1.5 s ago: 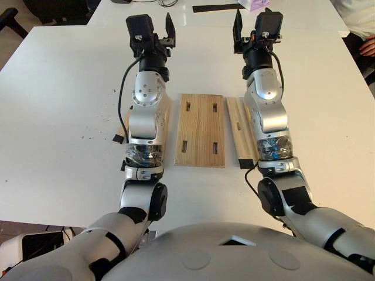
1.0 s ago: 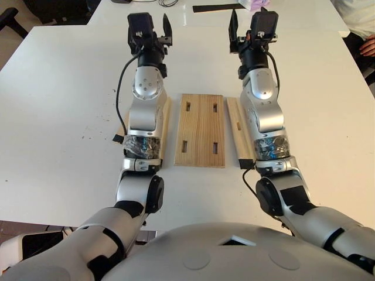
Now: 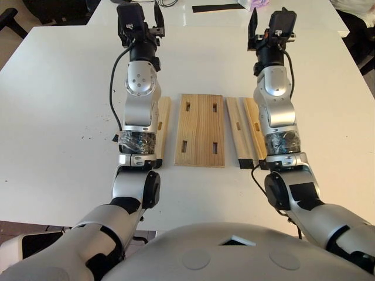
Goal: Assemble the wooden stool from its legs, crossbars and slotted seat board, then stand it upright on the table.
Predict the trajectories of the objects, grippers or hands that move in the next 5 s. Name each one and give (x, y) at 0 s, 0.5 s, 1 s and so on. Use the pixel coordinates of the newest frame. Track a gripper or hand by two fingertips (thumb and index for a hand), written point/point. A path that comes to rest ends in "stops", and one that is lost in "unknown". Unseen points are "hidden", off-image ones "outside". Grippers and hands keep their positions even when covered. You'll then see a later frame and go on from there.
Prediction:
short wooden crossbar with two taped ends: (127, 125) (127, 125) (127, 125) (127, 125) (127, 125) (127, 125) (125, 121) (154, 86) (183, 51) (200, 55) (215, 69)
left gripper: (122, 5)/(156, 1) (114, 37)/(143, 37) (106, 70)/(129, 73) (106, 104)/(125, 110) (111, 125)/(127, 133) (115, 130)/(127, 136) (115, 128)/(121, 132) (141, 102)/(148, 107) (167, 75)/(176, 82) (182, 80)/(190, 89) (193, 92)/(201, 103)
right gripper: (255, 7)/(284, 7) (261, 17)/(290, 16) (268, 28)/(296, 25) (284, 40)/(313, 39) (292, 46)/(321, 46) (290, 53)/(318, 53) (286, 52)/(314, 52) (257, 50)/(274, 45) (227, 47)/(234, 39) (217, 52)/(219, 43) (211, 58)/(210, 49)
human hand: outside outside (370, 21)/(371, 26) (350, 16)/(352, 23) outside (347, 33)/(345, 42) (342, 13)/(344, 20) outside outside outside outside

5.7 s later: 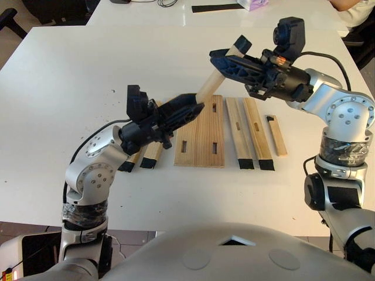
short wooden crossbar with two taped ends: (221, 74) (232, 81) (253, 99) (268, 110) (267, 113) (267, 116) (269, 117) (272, 117) (274, 116) (272, 115) (269, 115)
left gripper: (197, 94)/(204, 105) (161, 77)/(172, 80) (124, 70)/(138, 63) (127, 72)/(143, 66) (131, 73)/(147, 68) (131, 74)/(148, 70) (131, 76)/(148, 72) (132, 77)/(148, 73) (132, 78)/(149, 74) (132, 81)/(148, 77) (131, 85)/(147, 81)
right gripper: (210, 59)/(209, 53) (221, 72)/(223, 63) (242, 97)/(245, 87) (257, 110)/(259, 100) (256, 113)/(258, 103) (257, 116)/(258, 106) (258, 120)/(259, 110) (257, 123)/(260, 113) (257, 126)/(261, 116) (266, 113)/(271, 101) (277, 97)/(285, 81)

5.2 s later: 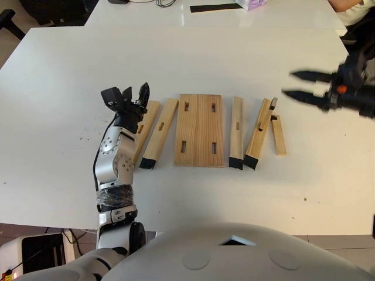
short wooden crossbar with two taped ends: (267, 115) (268, 115) (269, 115) (269, 115) (269, 115) (270, 114) (272, 114) (275, 113) (276, 113) (273, 112) (270, 112)
left gripper: (131, 87)/(146, 82) (130, 89)/(145, 84) (130, 92)/(145, 88) (123, 98)/(137, 92) (115, 109)/(128, 101) (111, 119)/(124, 110) (112, 120)/(125, 111) (113, 122)/(126, 113) stops
right gripper: (282, 91)/(290, 73) (259, 72)/(270, 56) (244, 78)/(255, 66) (244, 82)/(252, 64) (246, 115)/(255, 99) (249, 147)/(260, 137) (252, 143)/(264, 135) (255, 138)/(269, 133) (255, 137)/(271, 133) (251, 139)/(269, 136) (255, 142)/(272, 138)

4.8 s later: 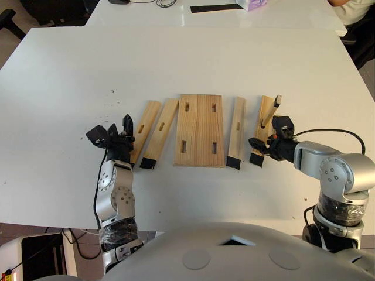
short wooden crossbar with two taped ends: (271, 112) (269, 111) (281, 44) (269, 0) (247, 4) (247, 14) (235, 15) (222, 17) (205, 24) (194, 85) (195, 120)
slotted wooden leg: (262, 131) (261, 129) (265, 62) (254, 18) (227, 26) (195, 44) (186, 44) (177, 44) (160, 48) (148, 91) (154, 117)
left gripper: (114, 123)/(128, 114) (115, 124)/(127, 115) (104, 81)/(117, 70) (125, 27)/(141, 20) (165, 5)/(179, 6) (192, 12)/(200, 22) (181, 13)/(188, 22) (170, 14)/(177, 23) (154, 20)/(160, 31) (151, 70)/(154, 88) (161, 100)/(161, 118)
right gripper: (248, 140)/(267, 138) (257, 141)/(273, 137) (261, 74)/(273, 73) (256, 39)/(266, 32) (247, 58)/(255, 42) (239, 85)/(244, 66) (244, 88)/(249, 68) (249, 90)/(254, 70) (259, 87)/(267, 68) (280, 75)/(296, 61) (280, 79)/(296, 66)

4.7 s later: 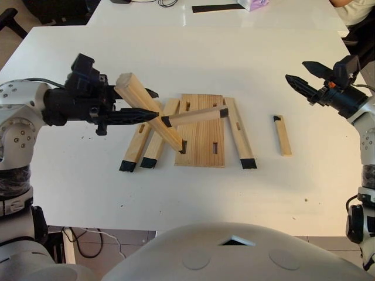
short wooden crossbar with two taped ends: (195, 117) (195, 122) (197, 121) (200, 121) (202, 123) (204, 126) (206, 128) (205, 131) stops
slotted wooden leg: (152, 114) (155, 118) (158, 116) (161, 115) (163, 117) (165, 122) (167, 126) stops
left gripper: (159, 96)/(159, 115) (162, 102)/(162, 121) (166, 100)/(166, 119) (170, 98)/(169, 117) (172, 102)/(172, 122) (174, 108)/(174, 128) (176, 115)/(176, 134) (176, 116)/(174, 135) (170, 113)/(169, 136) (143, 119)/(145, 143) (127, 123)/(140, 136)
right gripper: (285, 75)/(302, 63) (277, 82)/(292, 69) (275, 84)/(290, 71) (273, 86)/(288, 73) (270, 89)/(284, 78) (265, 93)/(279, 83) (261, 98)/(275, 88) (255, 101)/(270, 92) (255, 102)/(270, 94) (263, 101)/(278, 95) (272, 95)/(289, 90)

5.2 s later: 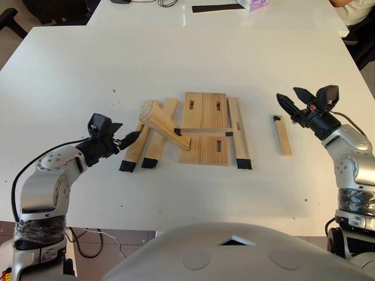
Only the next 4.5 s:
slotted wooden leg: (141, 135) (141, 135) (136, 126) (119, 89) hidden (179, 0) (206, 4) (219, 7) (243, 16) (275, 34)
left gripper: (123, 124)/(141, 132) (130, 137)/(146, 144) (122, 136)/(136, 141) (105, 104)/(121, 107) outside (161, 8)/(176, 18) (178, 27)/(189, 52) (181, 32)/(190, 57) (155, 30)/(167, 47) (119, 38)/(138, 44)
right gripper: (277, 93)/(294, 88) (274, 96)/(291, 90) (274, 93)/(291, 88) (279, 70)/(298, 64) outside outside outside outside (268, 10)/(275, 3) (270, 26)/(278, 8)

